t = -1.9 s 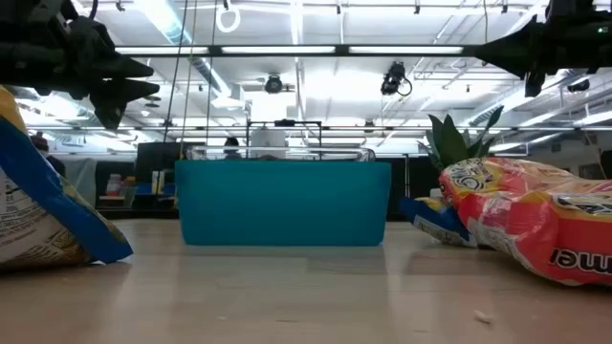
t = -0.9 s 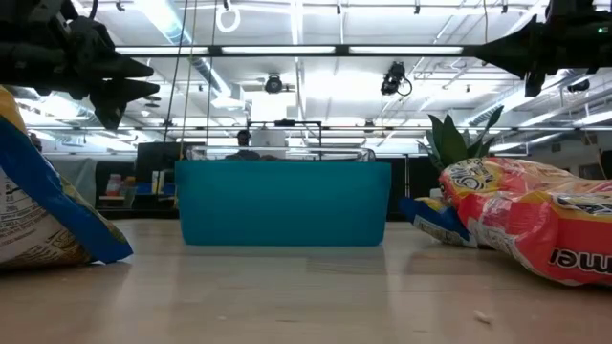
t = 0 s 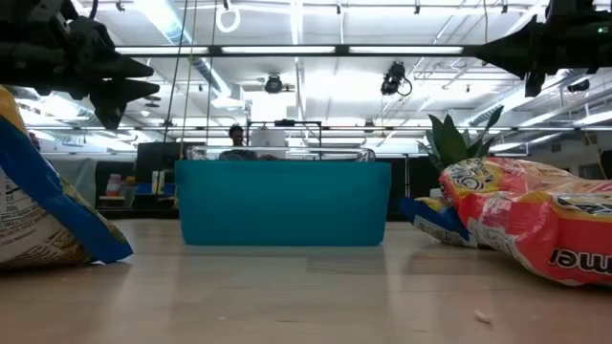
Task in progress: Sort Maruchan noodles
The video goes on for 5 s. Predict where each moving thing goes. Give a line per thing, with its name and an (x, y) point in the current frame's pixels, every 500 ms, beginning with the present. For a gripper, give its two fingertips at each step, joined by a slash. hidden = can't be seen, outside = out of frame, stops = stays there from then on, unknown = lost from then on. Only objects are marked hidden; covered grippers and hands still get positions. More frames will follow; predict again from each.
red Maruchan ramen packet: (512, 191) (512, 191) (512, 191) (512, 191) (512, 191) (510, 191) (505, 190) (469, 187) (469, 193) stops
robot's right gripper: (473, 53)/(473, 55) (474, 45)/(474, 47) outside (447, 64)/(446, 66) (454, 144)/(448, 154) (457, 177)/(449, 189) (454, 199)/(454, 200) (412, 103)/(412, 104) (410, 75)/(407, 79) (467, 156)/(458, 158) (462, 177)/(450, 177)

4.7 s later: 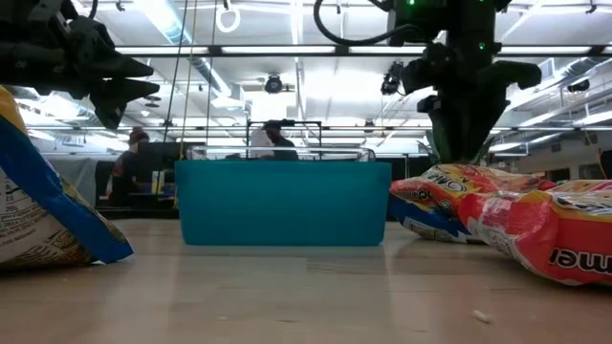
red Maruchan ramen packet: (469, 193) (469, 193) (469, 193) (469, 193) (469, 193) (469, 193) (471, 192) (474, 190) (476, 189) (454, 163) (397, 120)
robot's right gripper: (470, 160)/(457, 161) (467, 180)/(456, 181) (470, 177)/(469, 178) (439, 114)/(437, 116) (417, 138)/(400, 145) (459, 164)/(429, 171) (483, 197)/(446, 201) (461, 173)/(441, 179) (457, 176)/(453, 178) (441, 146)/(440, 147) (372, 76)/(371, 78)

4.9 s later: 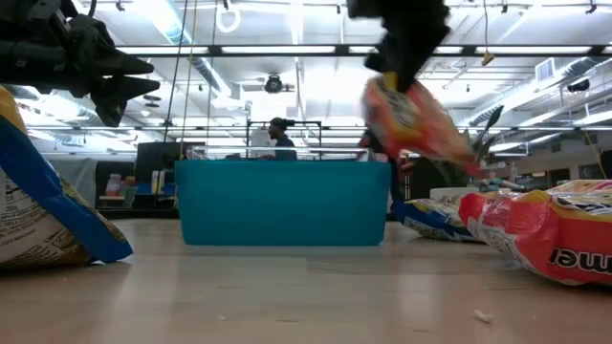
red Maruchan ramen packet: (416, 125) (320, 98) (309, 95) (341, 121) (362, 153) (301, 219) stops
teal plastic bin: (283, 203) (283, 203) (283, 203) (295, 203) (306, 203) stops
robot's right gripper: (396, 89)/(395, 90) (305, 56)/(304, 57) (312, 64)/(311, 64) (354, 96)/(351, 95) (367, 128)/(364, 126) (349, 120)/(328, 109) (388, 89)/(377, 93) (506, 113)/(487, 127) (474, 173)/(453, 181) (463, 177)/(443, 188) (485, 218)/(466, 217)

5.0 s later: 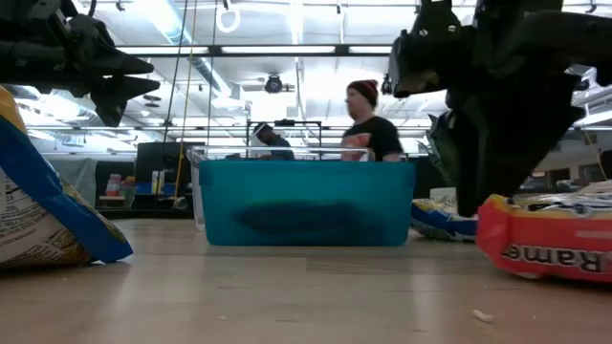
red Maruchan ramen packet: (558, 236) (549, 236) (547, 236) (544, 229) (539, 222) (532, 230) (526, 231) (526, 231) (526, 231) (531, 231) (536, 230)
robot's right gripper: (485, 218)/(466, 217) (498, 213)/(497, 213) (543, 185)/(523, 188) (551, 200)/(515, 202) (551, 223)/(544, 222) (501, 167)/(500, 167) (482, 108)/(475, 110) (439, 105)/(412, 125) (409, 158)/(388, 162) (433, 219)/(410, 210) (439, 195)/(437, 195)

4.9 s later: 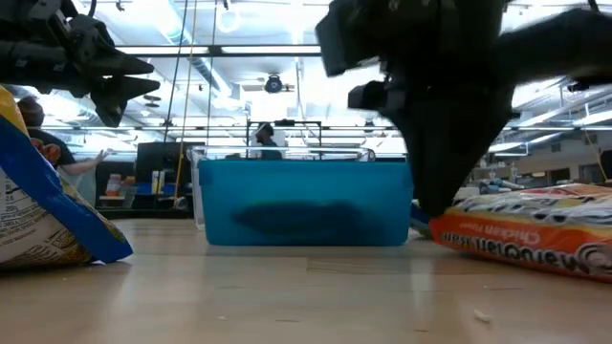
red Maruchan ramen packet: (535, 230) (538, 231) (540, 231) (540, 219) (540, 195) (545, 197) (517, 221) (518, 220) (519, 220) (516, 194) (439, 104)
robot's right gripper: (435, 212)/(433, 212) (439, 125)/(432, 126) (429, 202)/(402, 196) (461, 236)/(458, 236) (430, 128)/(429, 128) (458, 137)/(456, 137) (511, 146)/(486, 145) (592, 170)/(549, 168) outside/(575, 195) (583, 170)/(580, 170) (485, 48)/(484, 48)

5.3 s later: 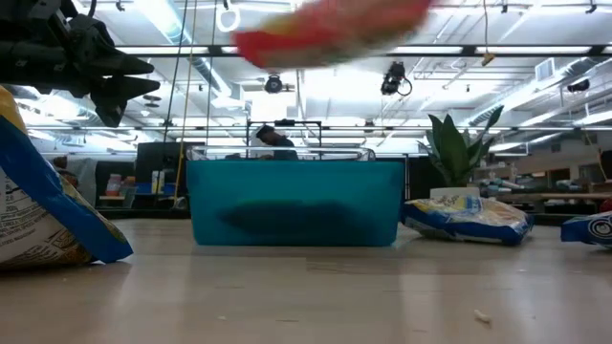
red Maruchan ramen packet: (333, 27) (298, 141) (310, 159) (314, 164) stops
blue Maruchan ramen packet: (467, 220) (467, 220) (467, 220) (467, 220) (467, 220) (467, 220) (467, 219) (462, 199) (413, 125) (331, 97) (317, 131)
robot's right gripper: (415, 13)/(415, 14) (360, 122)/(360, 123) (378, 136)/(381, 140) (419, 113)/(417, 120) (417, 171)/(410, 169) (411, 211)/(396, 203) (412, 223)/(405, 219) (412, 175)/(410, 174) (382, 83)/(382, 83) (312, 51)/(312, 51) (306, 93)/(306, 93)

